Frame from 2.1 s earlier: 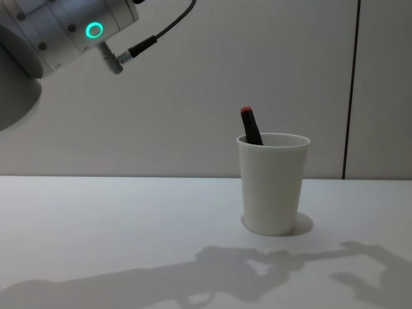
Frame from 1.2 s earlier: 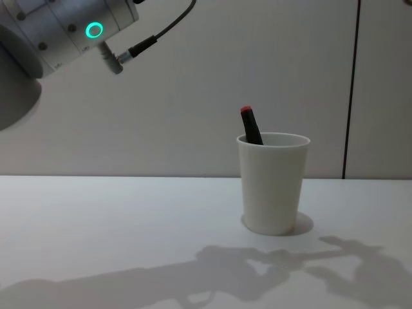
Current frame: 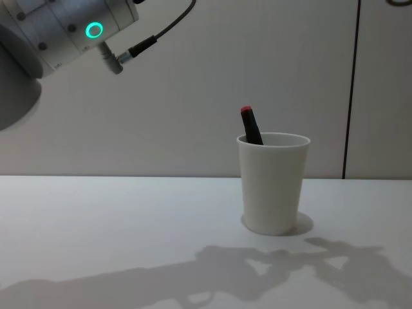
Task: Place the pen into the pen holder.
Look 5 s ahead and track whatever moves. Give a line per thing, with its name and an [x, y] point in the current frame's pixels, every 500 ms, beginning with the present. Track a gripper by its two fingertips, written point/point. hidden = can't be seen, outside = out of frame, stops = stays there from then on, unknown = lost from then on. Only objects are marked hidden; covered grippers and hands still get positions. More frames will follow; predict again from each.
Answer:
black pen with silver tip: hidden hidden hidden hidden hidden hidden [297, 1] [295, 12] [293, 31] [290, 49] [283, 64]
right gripper: outside outside outside outside outside outside outside outside outside [276, 49]/[283, 52] [267, 68]/[275, 70]

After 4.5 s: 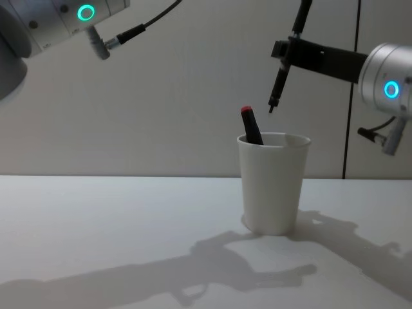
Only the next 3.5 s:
black pen with silver tip: [290, 49] [283, 64] [278, 112] [270, 153] [260, 167] stops
right gripper: [276, 49]/[283, 52] [267, 68]/[275, 70] [266, 78]/[277, 81] [261, 84]/[288, 89] [256, 70]/[308, 80] [272, 34]/[329, 44] [303, 0]/[359, 1] [327, 64]/[386, 64]

